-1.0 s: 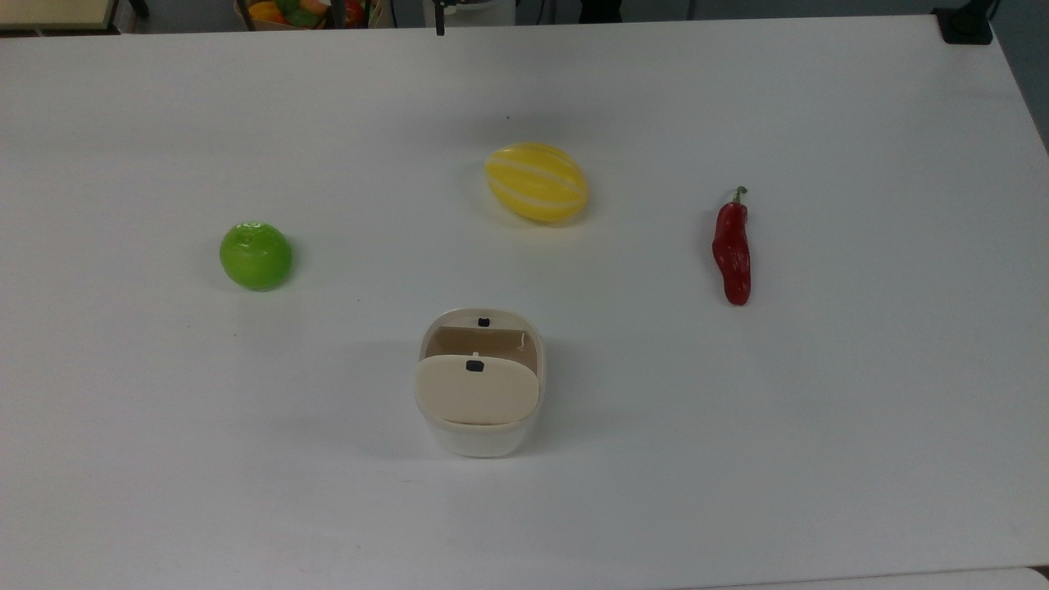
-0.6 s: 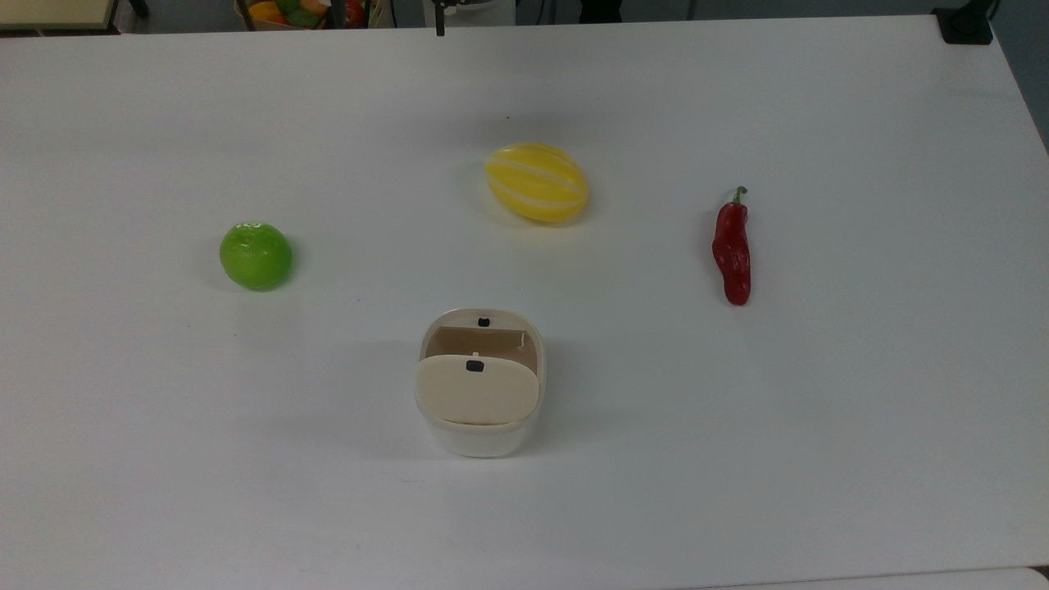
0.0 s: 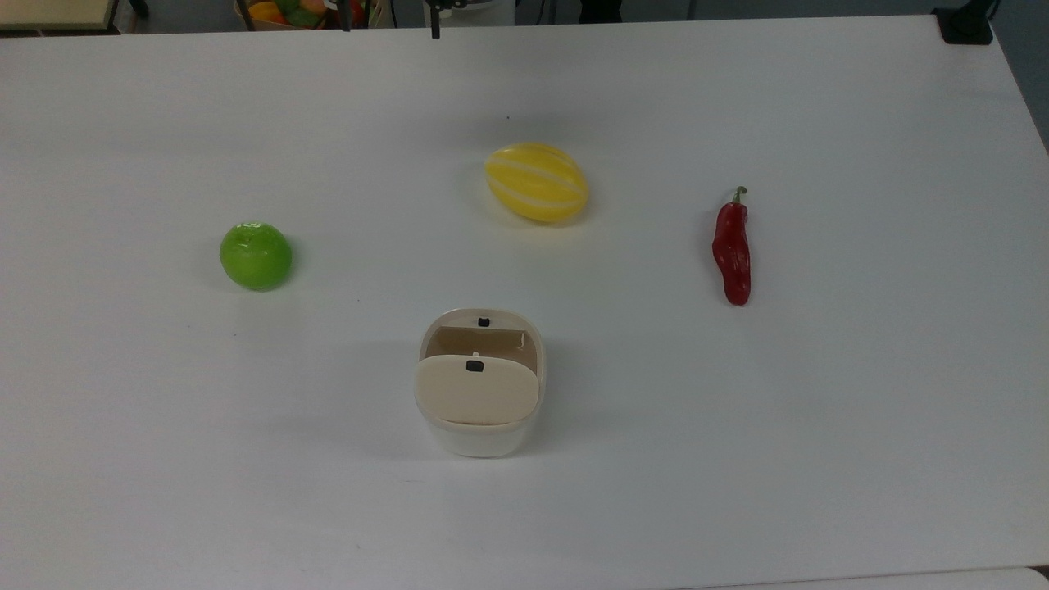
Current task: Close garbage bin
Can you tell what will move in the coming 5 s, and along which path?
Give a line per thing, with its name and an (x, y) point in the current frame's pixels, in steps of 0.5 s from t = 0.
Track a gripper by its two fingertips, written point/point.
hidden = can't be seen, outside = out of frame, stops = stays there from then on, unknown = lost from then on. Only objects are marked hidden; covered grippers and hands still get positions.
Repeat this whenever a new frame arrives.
gripper: (352, 25)/(437, 32) (394, 39)/(397, 39) (396, 58)/(396, 58) (406, 148)/(406, 148) (409, 228)/(409, 228) (407, 292)/(407, 292) (433, 353)/(434, 353) (445, 372)/(446, 372) (449, 377)/(449, 377) (471, 377)/(472, 377) (475, 364)/(475, 364)

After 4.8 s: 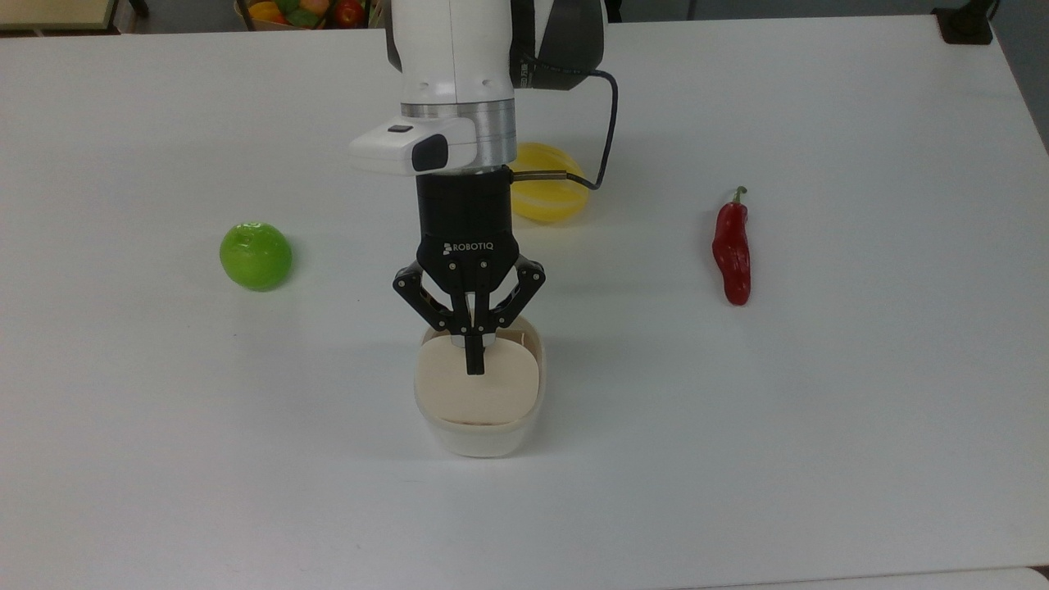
gripper: (475, 373)/(475, 373) (475, 347)/(475, 347) (481, 335)/(482, 335) (487, 335)/(487, 335) (487, 338)/(488, 338) (488, 338)/(489, 338) (489, 338)/(490, 338) (493, 300)/(494, 300) (469, 181)/(469, 181) (424, 70)/(431, 71) (355, 36)/(422, 42)

